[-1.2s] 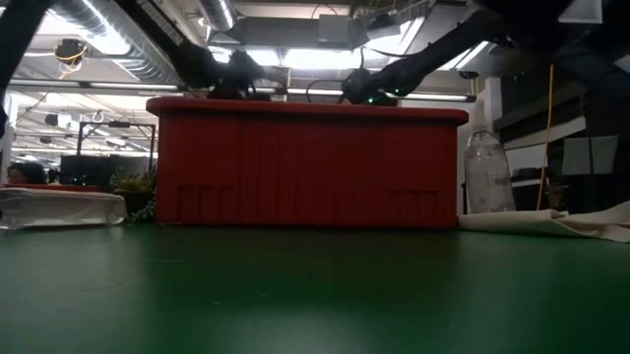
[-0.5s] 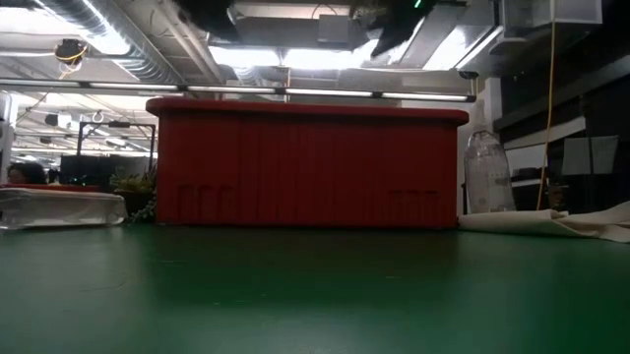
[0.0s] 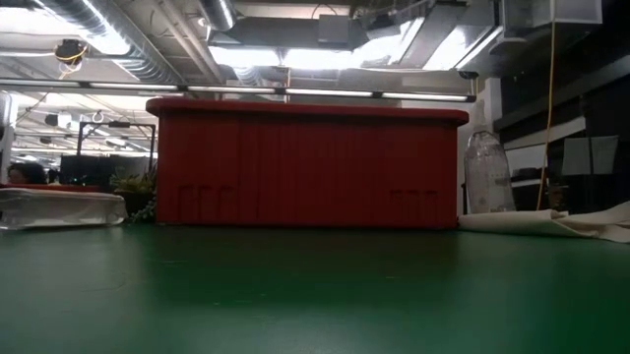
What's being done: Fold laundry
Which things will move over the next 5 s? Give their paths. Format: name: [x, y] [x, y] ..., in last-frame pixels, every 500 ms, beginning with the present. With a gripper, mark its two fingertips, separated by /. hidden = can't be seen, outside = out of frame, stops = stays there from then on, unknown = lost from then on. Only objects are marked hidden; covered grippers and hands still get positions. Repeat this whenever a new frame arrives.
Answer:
left gripper: outside [164, 13]/[165, 9] [175, 65]/[176, 61] [170, 71]/[171, 67] [167, 84]/[168, 80] stops
right gripper: outside [454, 39]/[453, 36] [482, 64]/[482, 60] [496, 83]/[496, 79] [503, 82]/[503, 78] [504, 83]/[504, 79] [500, 86]/[500, 82] [497, 89]/[497, 85] stops

